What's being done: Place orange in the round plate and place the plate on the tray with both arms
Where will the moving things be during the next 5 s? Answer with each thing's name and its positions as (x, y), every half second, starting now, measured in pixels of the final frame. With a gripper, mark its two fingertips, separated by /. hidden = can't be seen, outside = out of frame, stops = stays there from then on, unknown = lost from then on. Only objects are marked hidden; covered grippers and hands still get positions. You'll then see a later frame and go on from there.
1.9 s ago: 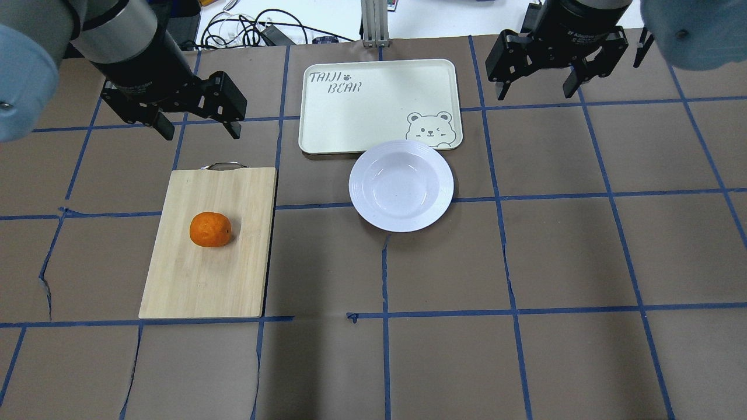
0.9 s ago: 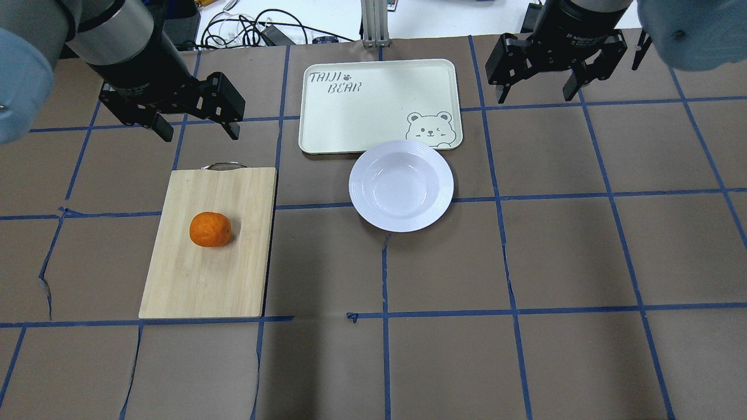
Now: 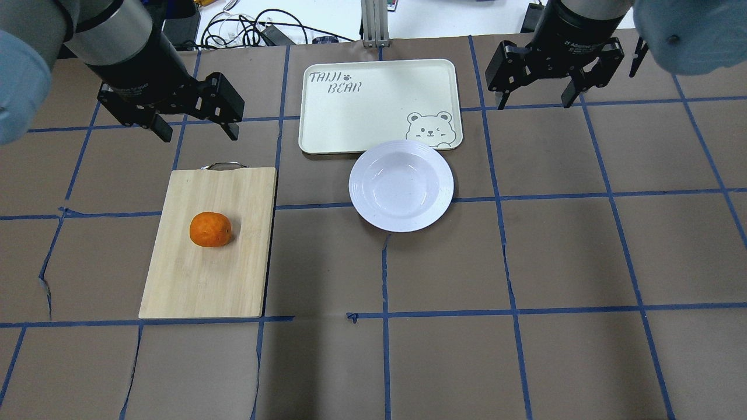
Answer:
orange: (210, 230) (210, 230) (210, 230) (210, 230) (210, 230) (220, 221) (248, 197) (277, 173) (349, 174) (399, 194) (403, 196)
robot's left gripper: (172, 137)/(233, 134) (171, 138)/(232, 135) (162, 152)/(220, 149) (168, 196)/(219, 198) (187, 218)/(228, 225) (192, 225)/(226, 232) (201, 208)/(232, 212) (260, 174)/(293, 172) (350, 176)/(382, 168) (384, 194)/(415, 185) (371, 179)/(414, 170)
robot's right gripper: (502, 105)/(562, 103) (503, 107)/(563, 106) (504, 105)/(564, 103) (505, 104)/(566, 103) (508, 104)/(569, 103) (509, 107)/(570, 106) (508, 112)/(567, 112) (508, 114)/(567, 114) (508, 115)/(567, 115) (507, 119)/(566, 119) (506, 119)/(561, 125)

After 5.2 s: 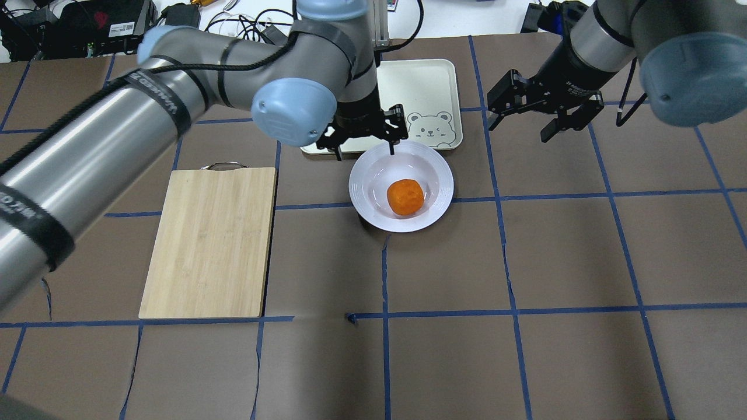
orange: (405, 197) (405, 197) (405, 197) (405, 197) (404, 198) (398, 200) (393, 202) (392, 179) (391, 151) (392, 113) (392, 79)
white round plate: (402, 186) (402, 186) (402, 186) (402, 186) (401, 186) (397, 186) (394, 187) (394, 164) (394, 139) (391, 112) (389, 89)
robot's left gripper: (344, 158)/(392, 151) (258, 143)/(316, 138) (203, 158)/(263, 152) (173, 139)/(235, 135) (178, 136)/(240, 128) stops
robot's right gripper: (493, 125)/(542, 136) (462, 152)/(497, 168) (441, 175)/(466, 191) (431, 183)/(453, 198) (424, 183)/(442, 198) (425, 190)/(430, 195) (427, 194)/(428, 196) (428, 176)/(429, 178) (430, 123)/(431, 126) (425, 98)/(427, 101) (418, 100)/(420, 103)

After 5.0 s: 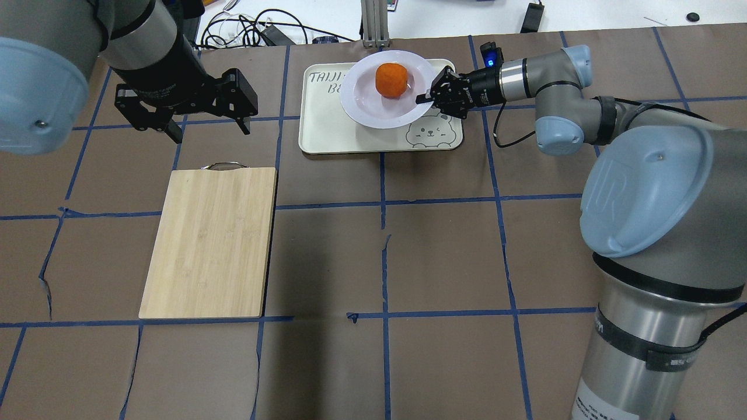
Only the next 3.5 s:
orange: (392, 79) (390, 84) (388, 90) (405, 105) (392, 105) (407, 108) (394, 106) (392, 106)
white round plate: (389, 89) (389, 93) (389, 100) (393, 102) stops
robot's right gripper: (418, 100)/(420, 102) (417, 108)/(419, 111) (419, 101)/(422, 108) (437, 75)/(456, 103) (468, 69)/(498, 98) (481, 77)/(531, 95) (507, 101)/(571, 106) (506, 100)/(569, 101)

